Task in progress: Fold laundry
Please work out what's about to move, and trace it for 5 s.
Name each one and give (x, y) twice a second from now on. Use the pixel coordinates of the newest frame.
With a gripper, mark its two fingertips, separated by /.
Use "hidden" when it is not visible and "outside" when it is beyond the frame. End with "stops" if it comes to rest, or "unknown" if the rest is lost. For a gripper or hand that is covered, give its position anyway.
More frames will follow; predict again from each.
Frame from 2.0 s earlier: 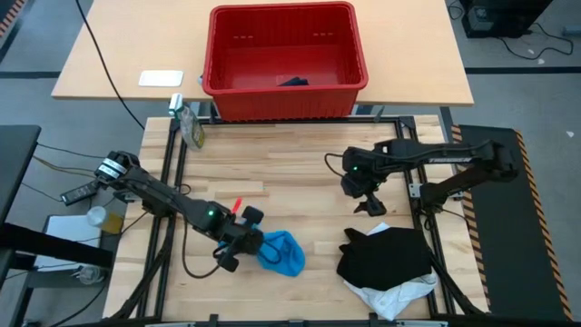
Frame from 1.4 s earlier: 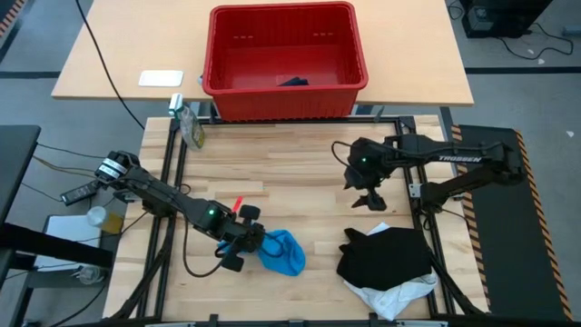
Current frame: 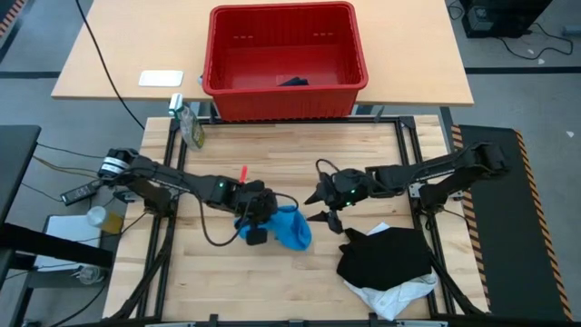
blue garment: (280, 227) (280, 215) (280, 217) (281, 218) (279, 218) (279, 219) (281, 220) (284, 221) (284, 221) (282, 216) (296, 244)
robot's left gripper: (270, 218)/(270, 218) (275, 210)/(276, 210) (275, 212)/(276, 212) (277, 212)/(277, 212) (279, 210)/(279, 211) (269, 218)/(273, 230) (269, 225)/(274, 233) (255, 234)/(260, 243) (250, 239)/(254, 248) (247, 229)/(248, 229) (252, 238)/(252, 238)
robot's right gripper: (307, 220)/(305, 204) (288, 215)/(289, 200) (284, 211)/(285, 194) (290, 217)/(288, 204) (291, 211)/(291, 210) (294, 212)/(294, 211) (297, 213)/(297, 212) (298, 213)/(298, 212) (296, 211)/(296, 210) (302, 218)/(301, 217) (328, 229)/(327, 228)

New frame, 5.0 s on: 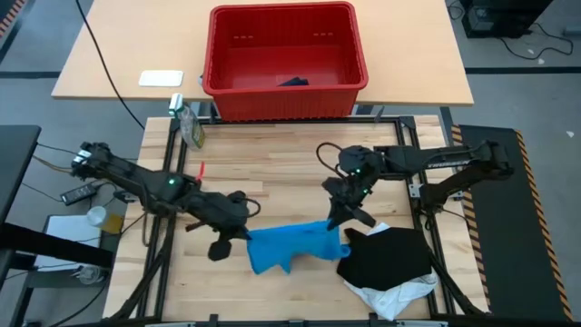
blue garment: (296, 244) (289, 170) (290, 181) (293, 214) (296, 213) (297, 209) stops
robot's left gripper: (252, 238)/(252, 238) (244, 152)/(244, 152) (256, 197)/(256, 197) (260, 214)/(260, 214) (269, 201)/(269, 201) (271, 196)/(271, 196) (275, 185)/(276, 186) (278, 181)/(278, 181) (282, 171)/(282, 172) (286, 173)/(286, 176) (281, 154)/(283, 168)
robot's right gripper: (328, 229)/(327, 228) (307, 144)/(307, 143) (319, 201)/(319, 200) (325, 223)/(325, 221) (330, 216)/(330, 215) (329, 216)/(329, 216) (329, 210)/(329, 209) (326, 215)/(326, 214) stops

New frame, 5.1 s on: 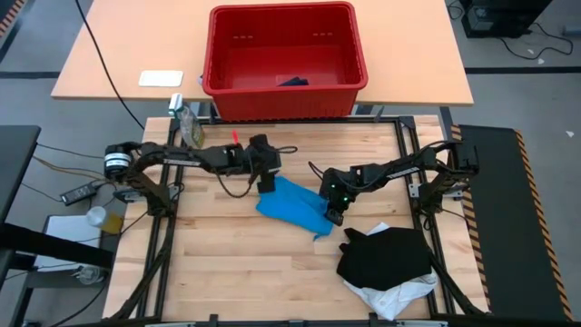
robot's left gripper: (277, 156)/(279, 170) (284, 193)/(284, 203) (280, 200)/(281, 209) (279, 201)/(280, 210) (279, 201)/(280, 210) (276, 193)/(277, 203) (258, 188)/(263, 193) (258, 192)/(264, 196) (265, 192)/(269, 195) (280, 197)/(280, 197) (300, 203)/(300, 203)
robot's right gripper: (326, 218)/(326, 218) (325, 218)/(325, 217) (325, 220)/(325, 219) (331, 214)/(331, 214) (334, 208)/(338, 203) (332, 189)/(337, 182) (315, 195)/(320, 187) (311, 204)/(314, 195) (311, 209)/(313, 200) (309, 206)/(312, 198) (305, 204)/(307, 196)

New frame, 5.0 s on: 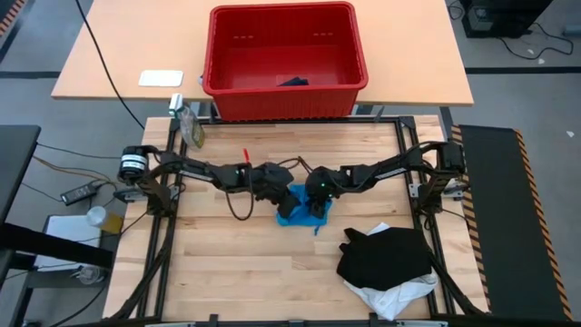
blue garment: (304, 205) (306, 208) (307, 210) (309, 210) (312, 211) stops
robot's left gripper: (300, 203)/(300, 203) (302, 205)/(302, 205) (302, 205)/(302, 205) (309, 202)/(309, 202) (325, 206)/(325, 206) (325, 207)/(326, 209) (315, 202)/(318, 210) (300, 203)/(303, 209) (303, 202)/(304, 210) (316, 212)/(315, 218) (306, 201)/(306, 207)
robot's right gripper: (305, 204)/(307, 196) (317, 203)/(320, 195) (336, 211)/(337, 203) (325, 214)/(325, 206) stops

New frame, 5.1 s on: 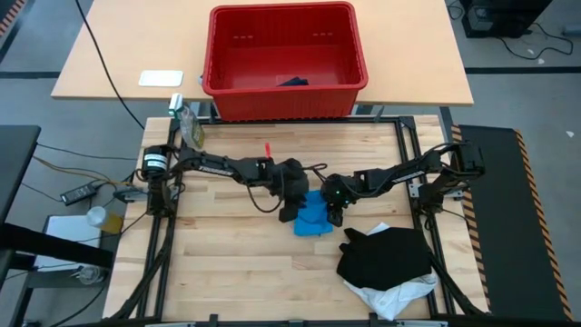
robot's left gripper: (306, 201)/(306, 207) (306, 201)/(306, 207) (311, 210)/(311, 210) (320, 222)/(320, 223) (322, 218)/(323, 222) (326, 217)/(327, 225) (316, 215)/(317, 222) (306, 212)/(308, 221) (321, 221)/(323, 230) (309, 210)/(311, 219) (307, 212)/(310, 220)

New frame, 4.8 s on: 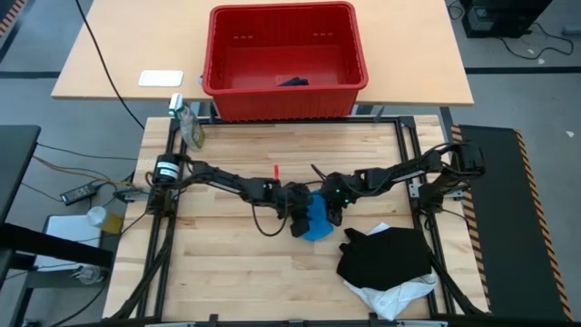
blue garment: (314, 216) (313, 216) (310, 218) (309, 218) (309, 218) (305, 216) (302, 213) (301, 204) stops
robot's left gripper: (308, 211)/(310, 219) (306, 213)/(309, 221) (303, 215)/(305, 223) (306, 201)/(308, 210) (296, 204)/(298, 213) (296, 199)/(299, 207) (281, 210)/(285, 217) (282, 214)/(286, 220) (283, 212)/(286, 216) (285, 208)/(289, 212) (284, 203)/(290, 204)
robot's right gripper: (321, 214)/(323, 207) (356, 207)/(357, 199) (345, 204)/(347, 197) (341, 199)/(342, 191) (323, 207)/(323, 199) (308, 221)/(307, 212) (309, 213)/(310, 206) (306, 203)/(308, 197) (304, 201)/(306, 194) (315, 201)/(316, 194) (312, 205)/(314, 199)

